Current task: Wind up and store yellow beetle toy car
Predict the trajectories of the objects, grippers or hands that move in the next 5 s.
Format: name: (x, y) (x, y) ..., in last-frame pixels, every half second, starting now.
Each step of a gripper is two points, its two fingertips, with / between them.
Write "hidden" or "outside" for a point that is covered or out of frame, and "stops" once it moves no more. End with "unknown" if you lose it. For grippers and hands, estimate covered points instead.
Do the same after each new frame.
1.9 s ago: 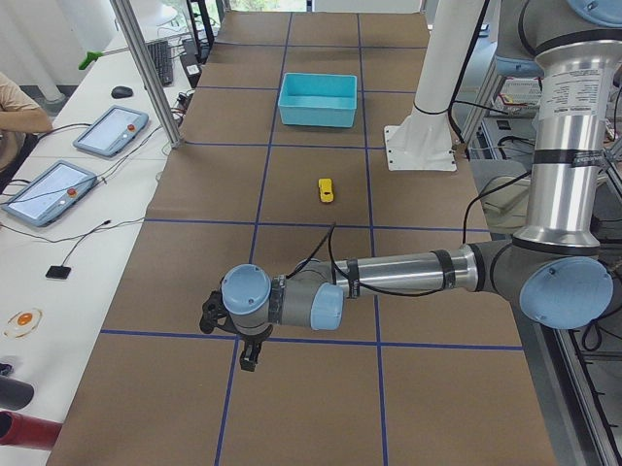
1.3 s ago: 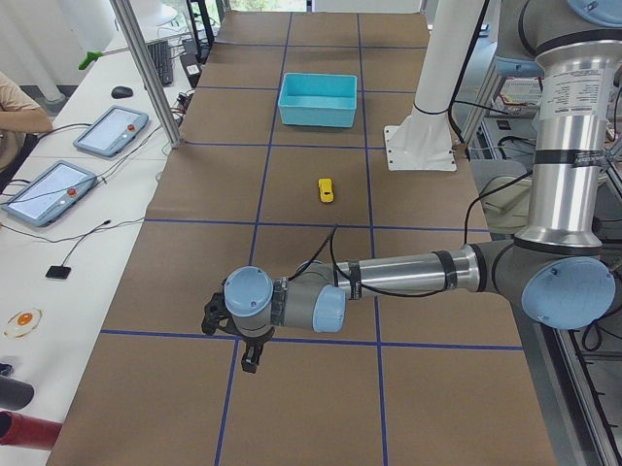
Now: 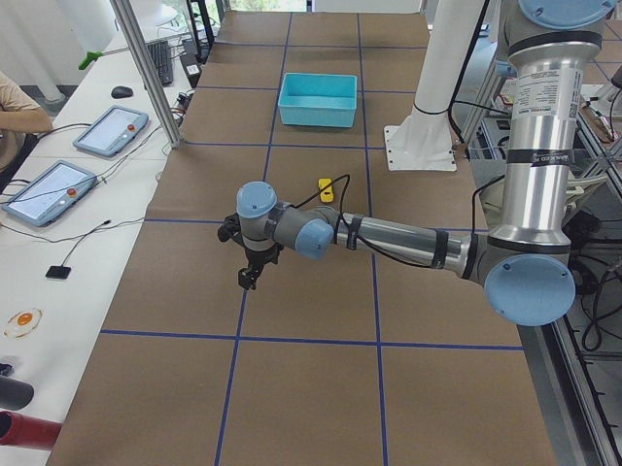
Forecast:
robot's left gripper: (253, 288)/(273, 265) (280, 247)/(302, 231) (306, 213)/(328, 202) (314, 197)/(337, 192) (317, 182)/(340, 183) (317, 178)/(340, 179) (313, 179)/(336, 180) (314, 185)/(337, 183) (314, 185)/(335, 183) (316, 186)/(333, 184) (317, 184)/(329, 183)

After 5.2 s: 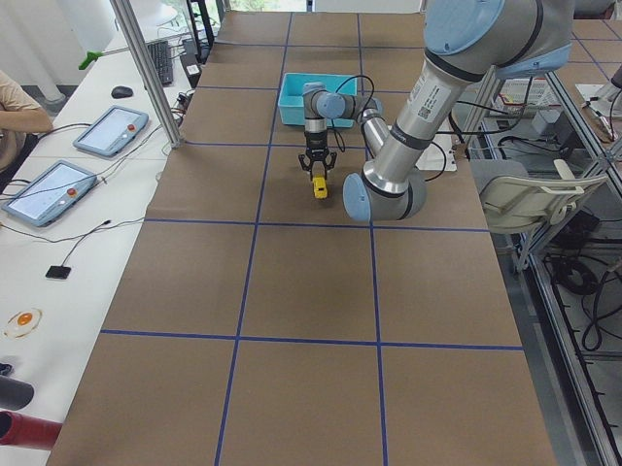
yellow beetle toy car: (320, 186) (307, 195) (297, 202) (296, 203) (294, 205) (294, 211) (294, 216) (292, 224) (291, 230) (291, 236) (292, 242)
robot's left gripper: (313, 182)/(325, 181) (293, 186)/(306, 186) (292, 197)/(305, 197) (290, 196)/(302, 197) (290, 198)/(302, 199) (290, 205)/(303, 206) (289, 210)/(302, 211) (287, 218)/(300, 220) (287, 224)/(300, 225) (288, 230)/(301, 231) (287, 234)/(300, 235)

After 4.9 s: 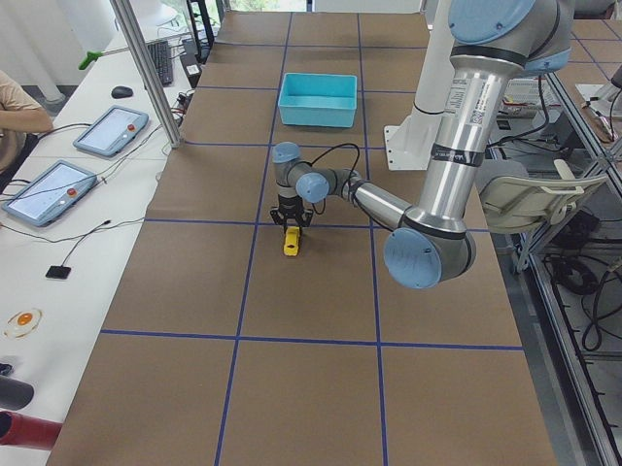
yellow beetle toy car: (292, 241) (292, 246) (292, 252) (293, 257) (293, 263) (299, 233) (305, 203) (312, 174) (319, 159) (326, 145) (328, 142)
robot's left gripper: (287, 233)/(300, 234) (288, 239)/(302, 240) (288, 244)/(302, 246) (288, 248)/(301, 250) (288, 254)/(302, 256) (287, 256)/(301, 258) (282, 256)/(304, 259) (280, 255)/(305, 259) (280, 256)/(305, 259) (273, 257)/(299, 259) (249, 266)/(276, 258)

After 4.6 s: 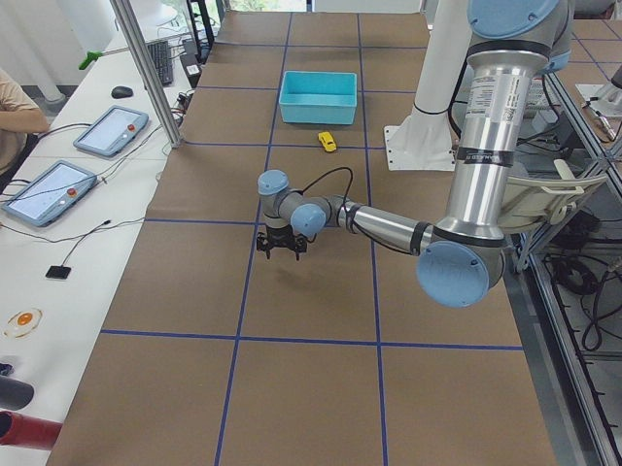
robot's left gripper: (269, 258)/(296, 259) (247, 268)/(273, 257) (246, 290)/(265, 266) (255, 313)/(266, 283) (257, 332)/(267, 298) (258, 337)/(266, 303) stops
robot's right gripper: (310, 7)/outside (305, 1)/outside (297, 6)/outside (306, 35)/(296, 26) (325, 61)/(305, 55) (327, 84)/(305, 82) (335, 111)/(314, 110) (336, 128)/(315, 127) (331, 134)/(311, 133) (330, 138)/(310, 137) (327, 140)/(312, 139)

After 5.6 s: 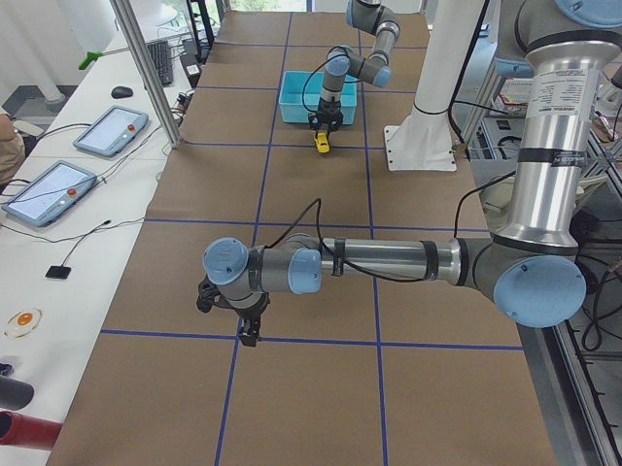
yellow beetle toy car: (322, 142) (315, 110) (309, 78) (313, 67) (314, 79) (315, 94) (316, 97) stops
robot's right gripper: (325, 140)/(315, 139) (322, 124)/(313, 123) (311, 77)/(302, 75) (317, 64)/(308, 63) (316, 79)/(308, 79) (319, 93)/(311, 92) (321, 96)/(313, 96) (327, 94)/(309, 94) (313, 71)/(294, 68) (292, 32)/(279, 23) (299, 9)/(297, 2)

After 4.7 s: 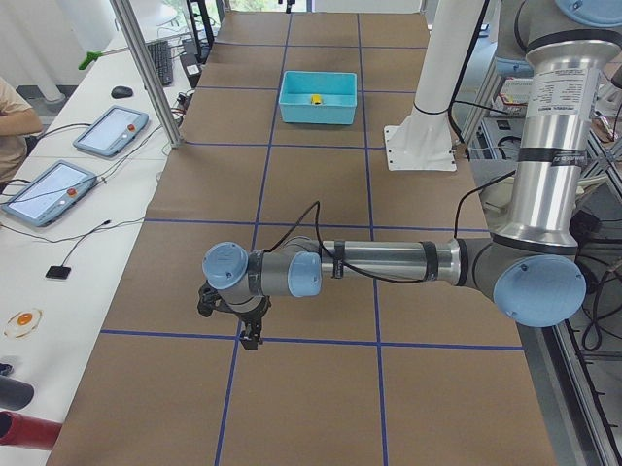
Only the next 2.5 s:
robot's right gripper: (290, 17)/(282, 8) (309, 10)/(309, 3) stops

